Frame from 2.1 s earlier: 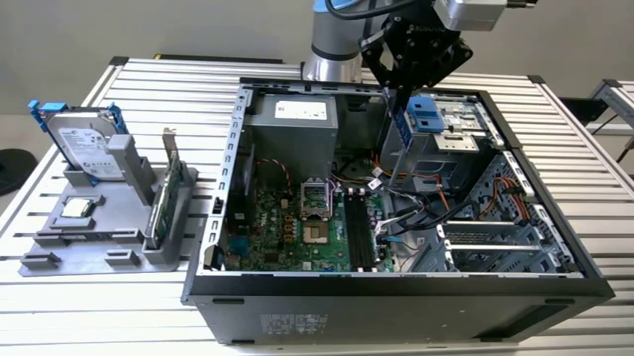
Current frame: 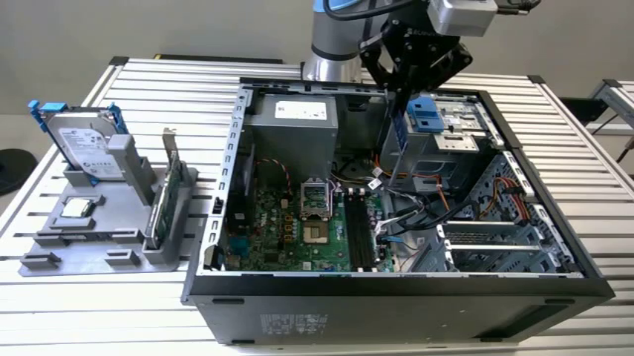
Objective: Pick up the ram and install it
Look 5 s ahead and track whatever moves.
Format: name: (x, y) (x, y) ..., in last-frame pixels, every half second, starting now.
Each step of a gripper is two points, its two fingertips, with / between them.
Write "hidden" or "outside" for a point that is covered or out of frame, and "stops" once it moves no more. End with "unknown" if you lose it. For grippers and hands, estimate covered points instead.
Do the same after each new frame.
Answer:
blue RAM stick: (398, 120) (398, 122) (398, 125) (397, 128) (396, 132) (395, 136) (394, 139) (393, 143) stops
gripper: (394, 112)/(394, 112) (394, 114)/(394, 114) (394, 117)/(394, 117) (393, 121)/(393, 121) (393, 125)/(393, 125) (392, 129)/(392, 129) (391, 132)/(391, 132) (391, 135)/(391, 135) stops

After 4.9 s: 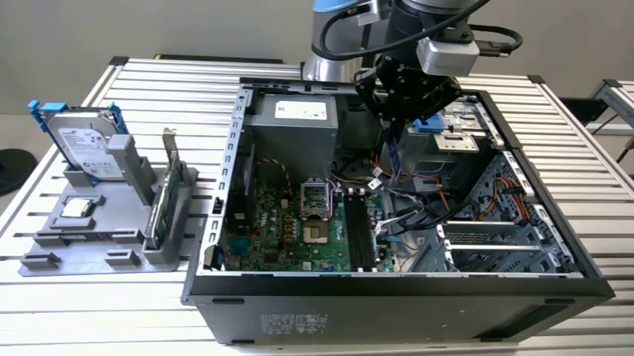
blue RAM stick: (392, 146) (392, 150) (392, 153) (391, 156) (391, 160) (391, 164) (391, 169) (390, 173) (390, 177) (390, 181) (390, 185)
gripper: (390, 139)/(390, 139) (390, 141)/(390, 141) (390, 144)/(390, 144) (390, 147)/(390, 147) (391, 151)/(391, 151) (391, 156)/(391, 156) (391, 160)/(391, 160) (390, 165)/(390, 165) (389, 168)/(389, 168) (388, 171)/(388, 171) (388, 175)/(388, 175)

